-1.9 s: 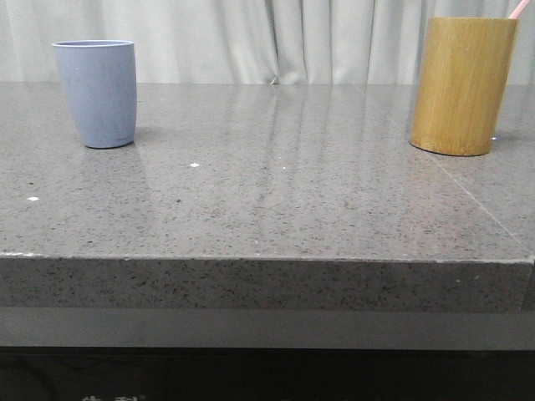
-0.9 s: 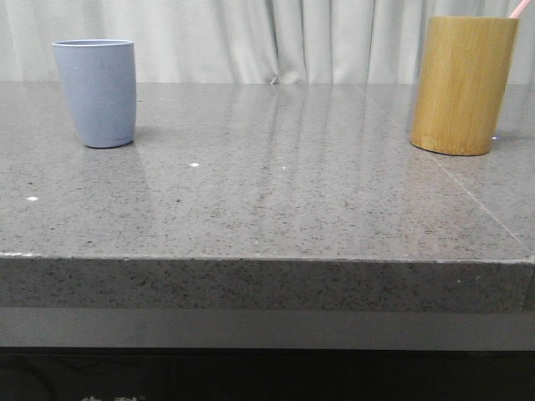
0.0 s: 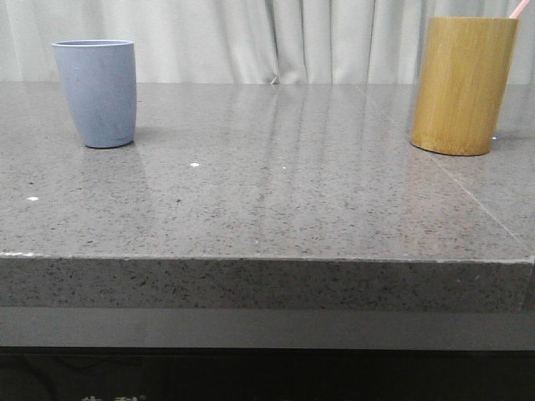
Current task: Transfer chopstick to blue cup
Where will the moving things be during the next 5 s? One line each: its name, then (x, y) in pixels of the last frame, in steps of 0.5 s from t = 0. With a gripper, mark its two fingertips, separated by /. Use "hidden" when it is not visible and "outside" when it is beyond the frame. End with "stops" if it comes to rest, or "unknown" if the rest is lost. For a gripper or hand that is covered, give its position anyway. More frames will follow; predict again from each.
blue cup: (99, 94) (99, 94) (99, 94) (99, 94) (99, 94) (99, 94) (130, 77) (223, 51) (264, 73) (304, 96) (304, 96)
black gripper: outside outside outside outside outside (48, 69)/(85, 68) (84, 52)/(101, 53) (179, 19)/(195, 21) (225, 43)/(241, 44) (268, 68)/(286, 69) outside

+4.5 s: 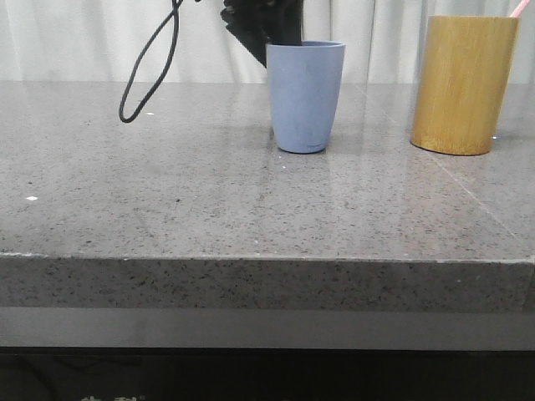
pink chopstick: (492, 50) (492, 50) (492, 50) (492, 50) (492, 50) (497, 42) (503, 33) hidden (308, 20) (329, 40) (334, 48)

